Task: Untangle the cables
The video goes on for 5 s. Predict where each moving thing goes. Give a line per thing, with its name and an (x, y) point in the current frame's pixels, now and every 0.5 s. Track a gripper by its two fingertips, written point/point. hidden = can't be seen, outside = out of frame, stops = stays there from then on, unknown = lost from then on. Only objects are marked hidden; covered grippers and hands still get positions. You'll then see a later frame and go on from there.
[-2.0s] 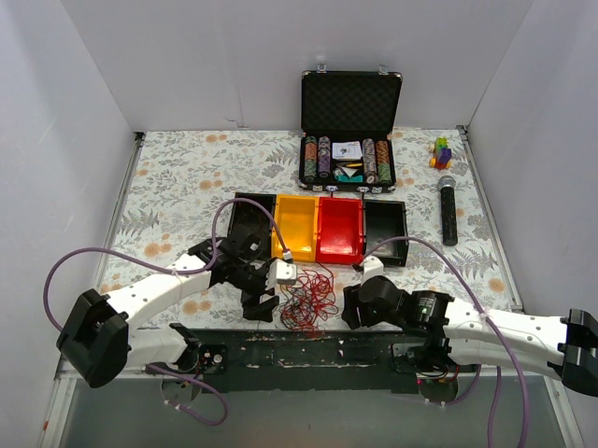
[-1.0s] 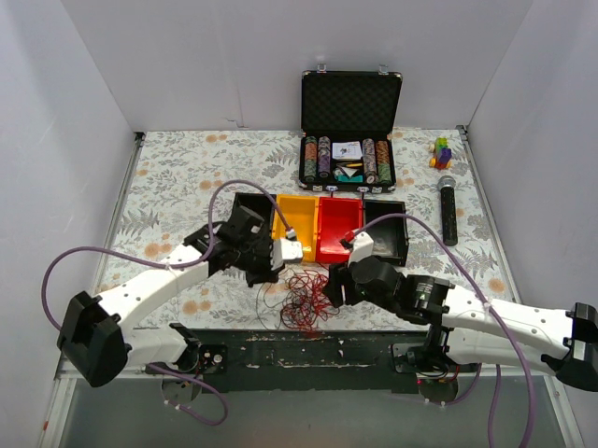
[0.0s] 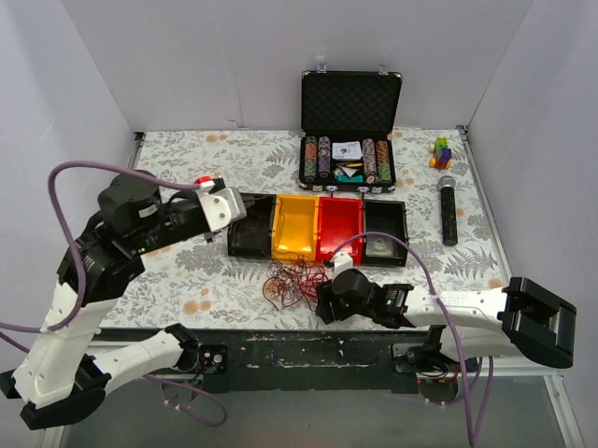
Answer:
thin brown cable: (269, 247) (265, 196) (243, 173) (261, 192) (249, 198) (247, 196) (237, 189) (229, 182) (216, 165) (207, 134) (226, 131)
long red cable: (295, 283) (293, 285) (268, 284) (251, 290) (250, 291) (245, 293) (276, 296) (314, 298) (321, 298) stops
thin black cable: (288, 279) (286, 279) (257, 277) (242, 280) (241, 281) (238, 282) (268, 281) (304, 285) stops
short red cable: (288, 286) (286, 287) (261, 284) (241, 289) (240, 290) (237, 291) (270, 291) (305, 293) stops
thin black cable: (291, 282) (289, 282) (260, 279) (245, 283) (244, 284) (241, 285) (270, 284) (306, 288) stops
robot's left gripper: (255, 199)/(256, 201) (232, 135)/(234, 138) (212, 106)/(216, 110) (250, 152)/(251, 155) (230, 160)/(232, 163) (225, 157)/(227, 160) (201, 142)/(204, 144) (171, 117)/(173, 118) (144, 76)/(147, 77) outside outside
robot's right gripper: (316, 311)/(332, 303) (315, 310)/(331, 302) (320, 311)/(335, 304) (304, 291)/(320, 279) (252, 281)/(267, 266) (249, 292)/(258, 282) (301, 298)/(301, 298) (336, 304)/(336, 304) (341, 306)/(345, 305) stops

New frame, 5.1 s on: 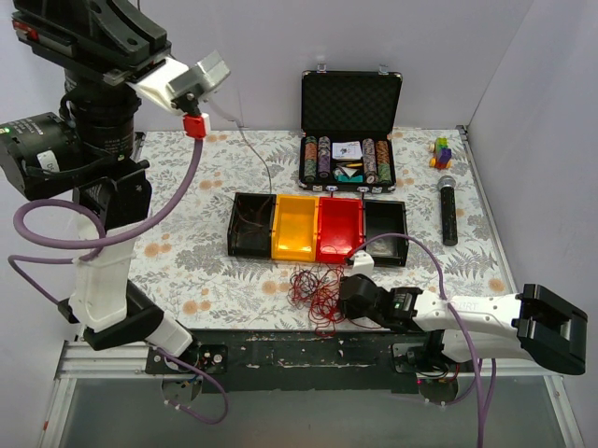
thin brown cable: (229, 131) (234, 126) (246, 138) (243, 148) (241, 156) (244, 166) (246, 180) (247, 193) (246, 204) (247, 207) (247, 215)
robot's left gripper: outside outside (197, 56)/(199, 57) (206, 64)/(208, 65) (207, 70)/(208, 71) (220, 87)/(221, 88) (232, 124)/(234, 125) (211, 135)/(213, 136) (212, 156)/(213, 157) (223, 167)/(224, 169) (226, 179)/(226, 180)

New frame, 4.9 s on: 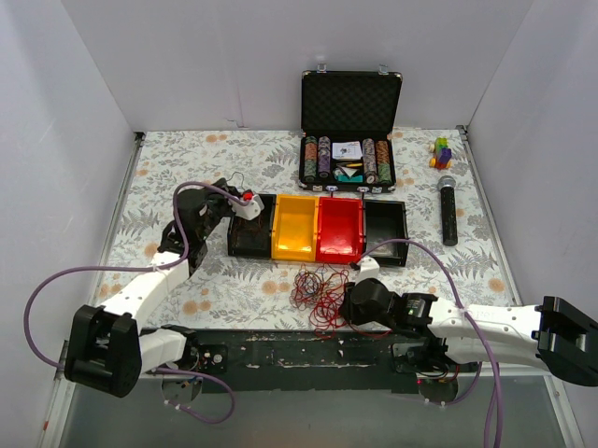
robot's left gripper: (225, 179)/(225, 181) (241, 188)/(241, 189) (245, 204)/(246, 206) (246, 218)/(247, 219) (248, 223)/(249, 225) (244, 201)/(254, 217) (277, 231)/(285, 256) (301, 257)/(307, 285) (310, 278)/(312, 285) (300, 278)/(301, 280) (295, 279)/(295, 281)
robot's right gripper: (340, 310)/(345, 309) (340, 310)/(345, 309) (340, 310)/(345, 309) (340, 311)/(345, 309) (340, 310)/(345, 309) (341, 311)/(347, 310) (341, 311)/(347, 309) (340, 298)/(349, 295) (339, 274)/(353, 271) (325, 267)/(338, 264) (318, 268)/(328, 266)

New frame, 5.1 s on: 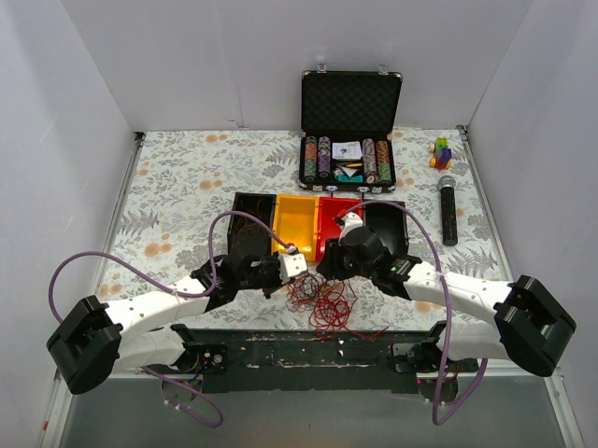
long red cable: (329, 306) (323, 303) (312, 293) (309, 277) (312, 260) (311, 264) (320, 273) (319, 287) stops
thin black cable: (307, 288) (305, 284) (307, 266) (321, 241) (349, 220) (395, 193) (453, 172) (449, 180) (393, 209) (384, 219) (383, 228)
short red cable: (309, 297) (305, 295) (298, 290) (288, 280) (284, 274) (283, 277) (285, 278) (287, 280) (289, 278) stops
thin black cable: (308, 290) (305, 287) (301, 274) (302, 256) (314, 246) (329, 248) (346, 271) (343, 302) stops
robot's left gripper: (294, 279)/(295, 281) (288, 278)/(288, 280) (264, 288)/(264, 289) (256, 287)/(256, 289) (247, 293)/(246, 294) (242, 293)/(242, 295) (237, 297)/(236, 299) (238, 296)/(238, 297) (251, 272)/(251, 274) (251, 266)/(251, 268) (251, 261)/(251, 264)
robot's right gripper: (317, 268)/(326, 265) (316, 264)/(316, 264) (336, 226)/(336, 226) (375, 167)/(375, 167) (402, 147)/(402, 147) (446, 132)/(446, 132) (519, 108)/(519, 108) (510, 110)/(510, 110) (394, 157)/(394, 157) (399, 166)/(399, 166) (393, 179)/(393, 179)

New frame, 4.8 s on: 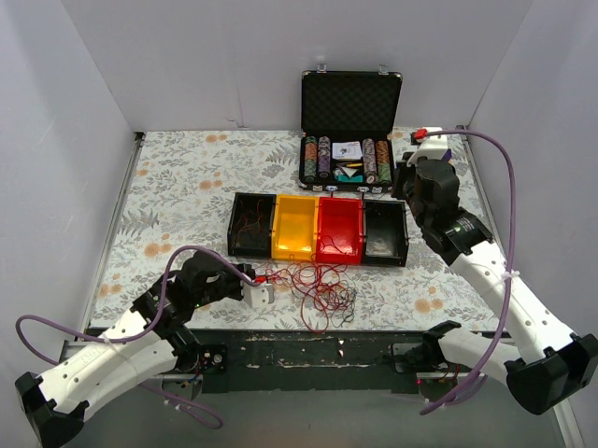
thin black cable: (383, 222) (382, 236) (380, 244) (380, 245) (380, 245) hidden hidden hidden hidden hidden (380, 245)
short red cable: (292, 278) (294, 277) (296, 277) (295, 283) (293, 289) (293, 290) (293, 289) (297, 287) (306, 278) (306, 244) (306, 210)
robot's left gripper: (251, 266)/(251, 268) (251, 256)/(251, 258) (252, 248)/(253, 252) (259, 255)/(260, 260) (262, 286)/(262, 308) (277, 288)/(278, 303) (280, 300)/(276, 314) (287, 316)/(285, 321) (311, 286)/(310, 288) (312, 243)/(312, 246) (289, 162)/(290, 164)
robot's right gripper: (397, 169)/(397, 169) (388, 195)/(388, 195) (370, 213)/(384, 215) (355, 213)/(377, 210) (333, 249)/(353, 239) (330, 263)/(348, 253) (327, 266)/(344, 256) (329, 271)/(347, 262) (317, 276)/(334, 266) (313, 297)/(328, 288) (321, 302)/(338, 295)

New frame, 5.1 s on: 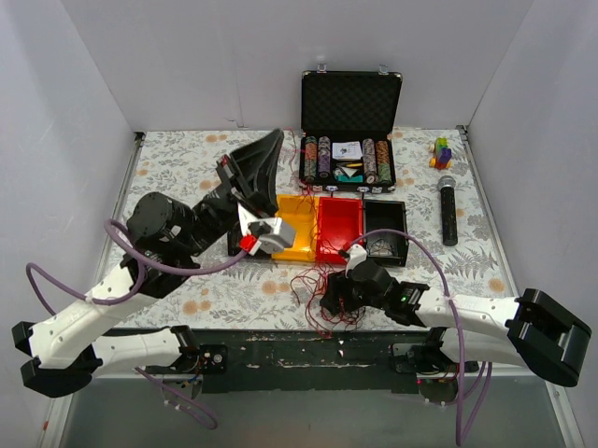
short red cable: (306, 201) (270, 103) (275, 94) (312, 176) (305, 198) (303, 217) (298, 229) (294, 236) stops
robot's left gripper: (282, 131)/(283, 133) outside (261, 28)/(264, 30) (312, 124)/(314, 126) (295, 145)/(297, 147) (296, 160)/(297, 162) (298, 184)/(299, 185) (296, 196)/(297, 198) (294, 214)/(295, 217) (290, 196)/(298, 216) (284, 181)/(296, 211)
robot's right gripper: (321, 302)/(338, 294) (321, 300)/(337, 293) (321, 299)/(338, 293) (328, 302)/(344, 296) (329, 302)/(346, 296) (329, 302)/(346, 296) (330, 303)/(347, 297) (330, 302)/(346, 297) (330, 302)/(347, 297) (329, 300)/(346, 294) (325, 271)/(343, 265)

